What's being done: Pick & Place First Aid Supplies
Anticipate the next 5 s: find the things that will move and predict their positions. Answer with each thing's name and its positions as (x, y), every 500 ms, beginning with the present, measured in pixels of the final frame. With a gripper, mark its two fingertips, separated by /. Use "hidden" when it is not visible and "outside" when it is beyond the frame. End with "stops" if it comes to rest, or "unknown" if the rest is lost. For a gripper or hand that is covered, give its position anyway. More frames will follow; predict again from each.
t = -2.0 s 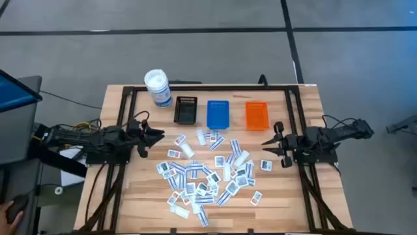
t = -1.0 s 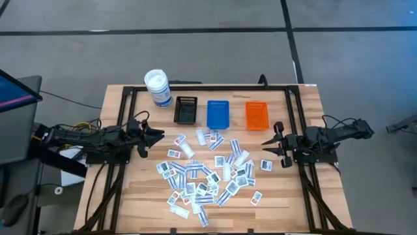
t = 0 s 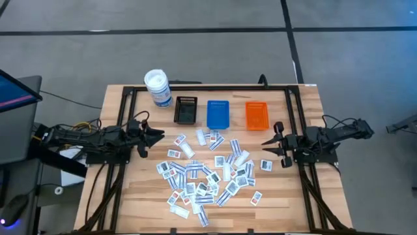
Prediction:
left gripper: (165, 132)/(165, 136) (165, 132)/(165, 136) (165, 132)/(165, 136) (165, 132)/(165, 136) (164, 133)/(164, 137) (167, 142)/(166, 146) (181, 145)/(180, 150) (175, 149)/(175, 154) stops
right gripper: (261, 144)/(262, 149) (261, 144)/(262, 149) (261, 144)/(262, 149) (261, 144)/(262, 149) (261, 144)/(262, 149) (261, 143)/(262, 148) (263, 137)/(264, 143) (260, 134)/(262, 144) stops

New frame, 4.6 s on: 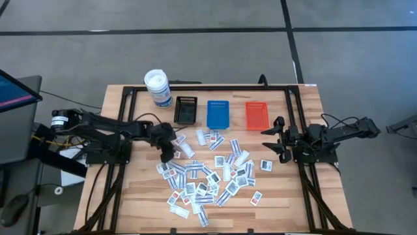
small red-and-white packet: (174, 154) (174, 155) (174, 155) (176, 155) (182, 152) (194, 141) (197, 137) (198, 139) (198, 139) (203, 142) hidden
left gripper: (175, 146)/(175, 153) (174, 148)/(174, 153) (173, 150)/(173, 153) (174, 151)/(174, 153) (182, 149)/(181, 150) (194, 138)/(194, 139) (196, 135)/(196, 136) stops
right gripper: (261, 133)/(262, 144) (261, 133)/(262, 144) (261, 133)/(262, 144) (261, 133)/(262, 143) (262, 131)/(263, 142) (255, 130)/(256, 140) (228, 129)/(226, 139) (205, 136)/(203, 146) (202, 134)/(200, 139) (205, 140)/(204, 142) (224, 132)/(224, 133)

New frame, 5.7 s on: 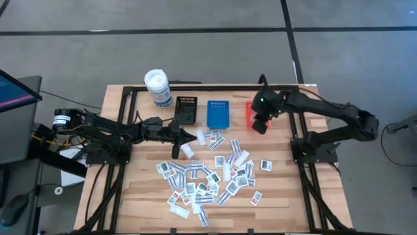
left gripper: (197, 137)/(197, 138) (197, 137)/(197, 138) (197, 137)/(197, 138) (197, 137)/(197, 138) (197, 137)/(197, 138) (195, 136)/(195, 139) (188, 135)/(190, 139) (182, 135)/(184, 139) stops
right gripper: (254, 116)/(254, 117) (255, 117)/(255, 118) (255, 114)/(255, 119) (254, 114)/(254, 120) (244, 124)/(243, 130) (226, 139)/(225, 146) (222, 142)/(221, 148) (219, 144)/(217, 151) stops

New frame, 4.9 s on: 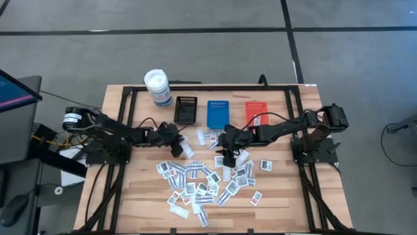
left gripper: (182, 135)/(184, 140) (183, 136)/(184, 139) (183, 136)/(185, 139) (184, 136)/(185, 139) (184, 136)/(186, 138) (186, 136)/(186, 138) (187, 138)/(187, 140) (192, 144)/(192, 145) (200, 152)/(200, 153) stops
right gripper: (217, 146)/(216, 152) (217, 146)/(216, 152) (217, 145)/(215, 152) (214, 144)/(213, 151) (212, 143)/(211, 149) (212, 143)/(211, 149) (212, 143)/(211, 149) (211, 144)/(210, 150) (205, 146)/(205, 153) stops

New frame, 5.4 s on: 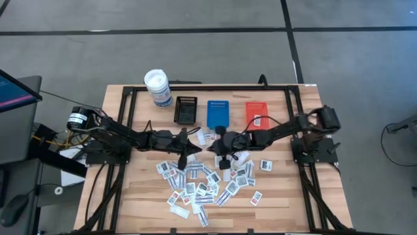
small red-and-white packet: (207, 149) hidden hidden hidden hidden (257, 116) stops
small red-and-white packet: (214, 136) (214, 136) (214, 136) (214, 136) (214, 136) (214, 136) (214, 136) (214, 136) (214, 137) (216, 148) (217, 160)
blue-striped wrapped bandage: (211, 135) (211, 135) (211, 135) (211, 135) (211, 135) (211, 135) (211, 135) (211, 135) (210, 135) (211, 148) (213, 160)
right gripper: (207, 149)/(207, 150) (241, 133)/(241, 134) (253, 119)/(254, 120) (254, 114)/(256, 118) (251, 123)/(254, 127) (244, 138)/(247, 143) (227, 142)/(230, 148) (212, 138)/(214, 144) (212, 138)/(216, 143) (214, 149)/(218, 153) (215, 158)/(219, 163)

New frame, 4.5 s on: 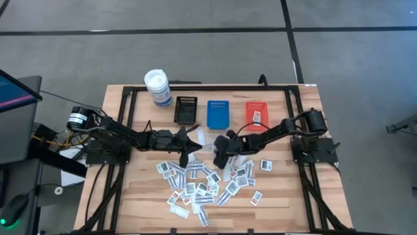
small red-and-white packet: (216, 148) (217, 160) (217, 159) (218, 158) (218, 160) (218, 160) hidden hidden hidden hidden hidden
blue-striped wrapped bandage: (211, 148) (213, 160) stops
right gripper: (214, 149)/(218, 153) (215, 158)/(219, 163) (216, 158)/(220, 162) (216, 157)/(220, 161) (217, 159)/(221, 163) (218, 160)/(221, 163) (219, 159)/(221, 161) (229, 146)/(230, 147) (245, 125)/(246, 126) (251, 116)/(252, 117) (250, 113)/(253, 117)

